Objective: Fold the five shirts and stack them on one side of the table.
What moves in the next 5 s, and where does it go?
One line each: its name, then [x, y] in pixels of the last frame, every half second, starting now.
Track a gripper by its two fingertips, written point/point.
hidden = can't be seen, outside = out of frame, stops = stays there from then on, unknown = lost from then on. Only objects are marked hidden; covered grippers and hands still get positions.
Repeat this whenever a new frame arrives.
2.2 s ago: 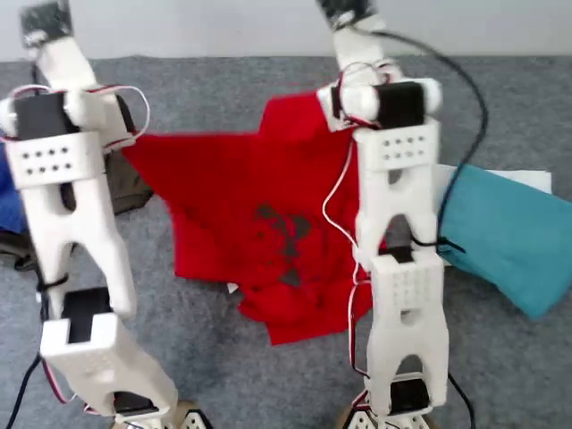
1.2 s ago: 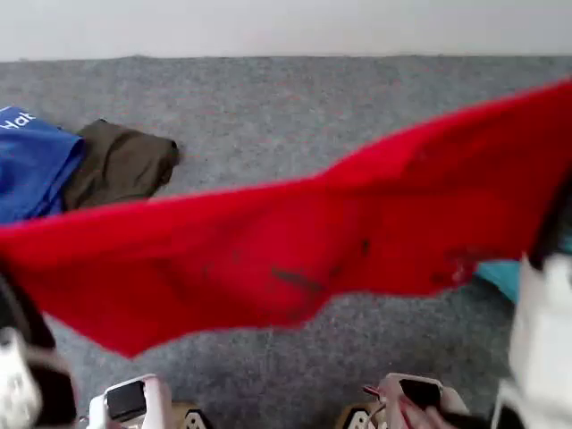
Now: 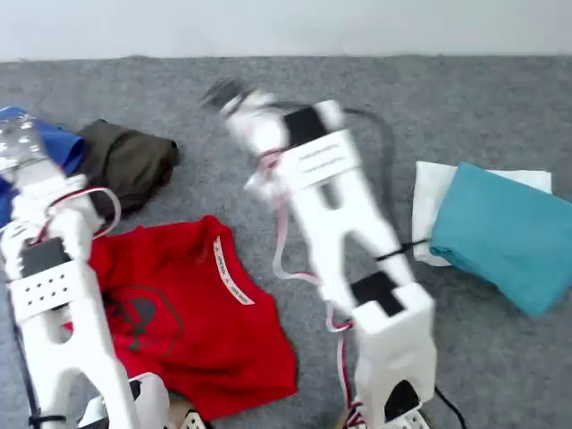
red t-shirt: [174, 317] [177, 317] [196, 306] [223, 296] [231, 299] stops
left gripper: [76, 254]/[82, 251] [64, 258]/[70, 255] [87, 255]/[94, 253] [123, 248]/[129, 246] [130, 247]/[137, 245] stops
right gripper: [277, 206]/[265, 214] [213, 250]/[205, 257] [259, 234]/[254, 238] [329, 236]/[323, 240] [351, 257]/[342, 262] [307, 244]/[294, 254] [290, 227]/[278, 236] [296, 241]/[278, 235] [292, 247]/[274, 239] [296, 252]/[285, 247] [297, 254]/[291, 253]

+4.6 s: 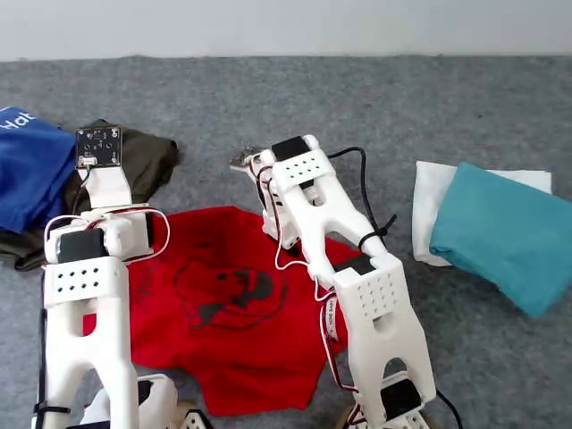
red t-shirt: [231, 299] [231, 299] [232, 295] [234, 290] [240, 241] [268, 197] [286, 187] [274, 189] [265, 160] [270, 117] [276, 108]
left gripper: [130, 247]/[137, 245] [130, 247]/[137, 245] [130, 247]/[137, 245] [130, 247]/[137, 245] [81, 160]/[93, 157] [32, 129]/[46, 124] [39, 117]/[53, 111] [106, 80]/[119, 74] [128, 42]/[139, 38] [94, 12]/[108, 7] [56, 22]/[74, 17]
right gripper: [298, 253]/[288, 249] [297, 255]/[291, 254] [307, 221]/[302, 223] [327, 186]/[322, 190] [357, 98]/[346, 100] outside outside outside [343, 36]/[334, 38] outside outside

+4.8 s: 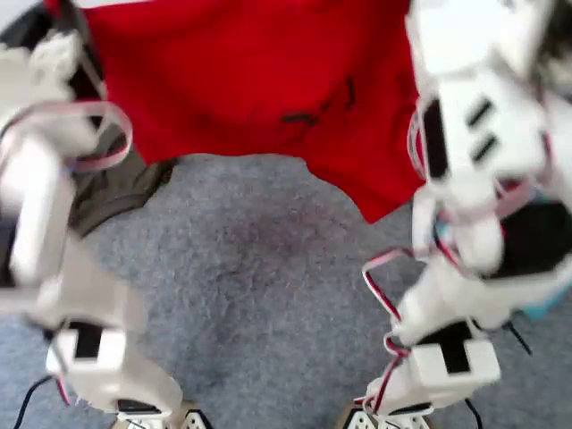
red t-shirt: [277, 85] [275, 142] [273, 198] [275, 203] [276, 218] [274, 239] [272, 243] [271, 250] stops
left gripper: [47, 5]/[65, 1] [71, 47]/[87, 42] [95, 89]/[109, 83] [132, 131]/[141, 128] [154, 183]/[161, 181] [150, 234]/[156, 233] [139, 264]/[145, 263] [130, 272]/[137, 271] [138, 288]/[156, 287] [136, 297]/[156, 300] [107, 290]/[129, 294]
right gripper: outside outside outside outside [378, 98]/[371, 102] [377, 170]/[371, 175] [388, 234]/[382, 239] [380, 310]/[374, 314] [382, 306]/[374, 310] [377, 304]/[365, 309] [377, 294]/[363, 300]

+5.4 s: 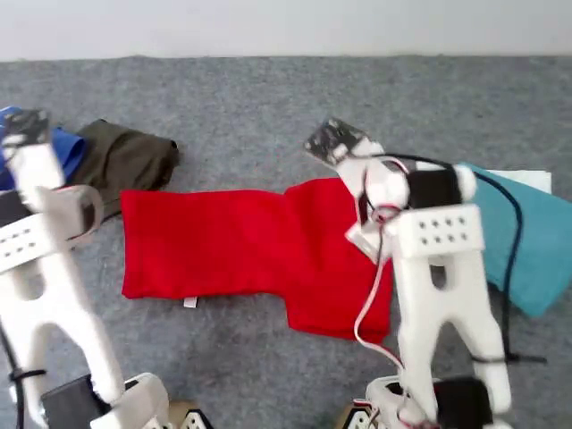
red t-shirt: [271, 251] [271, 251] [272, 249] [273, 248] [273, 248] [273, 248] [272, 248] [266, 243] [259, 236] stops
left gripper: [77, 243]/[97, 241] [136, 205]/[154, 198] [124, 201]/[140, 193] [120, 207]/[135, 199] [128, 230]/[143, 222] [135, 252]/[151, 244] [137, 256]/[153, 248] [137, 256]/[153, 248] [137, 256]/[153, 248] [135, 256]/[151, 248] [124, 255]/[144, 246]
right gripper: [380, 246]/[366, 255] [354, 192]/[341, 198] [360, 179]/[348, 184] [360, 197]/[348, 202] [350, 260]/[339, 267] [340, 323]/[330, 331] [335, 325]/[329, 330] [328, 281]/[324, 284] [319, 235]/[312, 239] [316, 209]/[305, 217] [313, 202]/[302, 210]

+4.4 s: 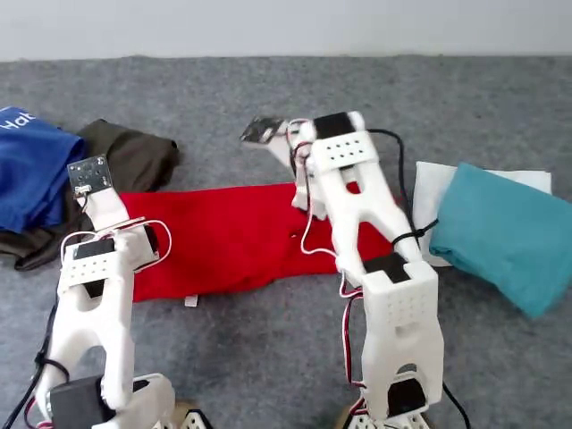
red t-shirt: [259, 236] [259, 236] [259, 236] [259, 236] [259, 236] [256, 237] [229, 242] [245, 237] [279, 229] [295, 225] [298, 234]
left gripper: [137, 256]/[153, 248] [126, 255]/[146, 246] [115, 253]/[138, 244] [108, 253]/[136, 242] [115, 255]/[154, 244] [129, 253]/[149, 252] [103, 246]/[112, 245] [166, 209]/[173, 210] [259, 191]/[265, 193] [318, 202]/[324, 205] [341, 219]/[357, 223]
right gripper: [316, 211]/[306, 219] [314, 203]/[302, 212] [311, 196]/[299, 204] [308, 190]/[297, 199] [308, 190]/[297, 199] [309, 190]/[297, 199] [368, 152]/[355, 161] [392, 140]/[378, 147] [446, 147]/[431, 152] stops

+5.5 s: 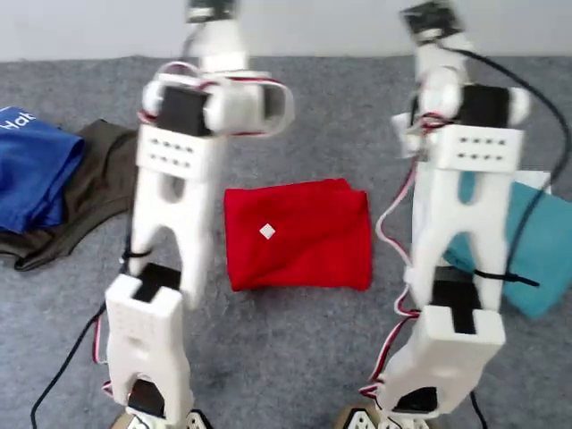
left gripper: [243, 132]/[266, 134] [189, 171]/[204, 168] [200, 207]/[216, 204] [202, 216]/[218, 212] [203, 218]/[219, 214] [203, 220]/[219, 216] [205, 220]/[221, 216] [205, 220]/[221, 216] [210, 207]/[226, 204] [229, 195]/[245, 194] [236, 196]/[253, 196]
right gripper: [420, 147]/[406, 154] [303, 176]/[290, 183] [306, 204]/[295, 210] [320, 202]/[309, 208] [336, 192]/[325, 199] [352, 183]/[341, 189] [343, 189]/[331, 195] [345, 195]/[333, 202] [357, 182]/[346, 189] [355, 203]/[343, 210] [371, 278]/[360, 283]

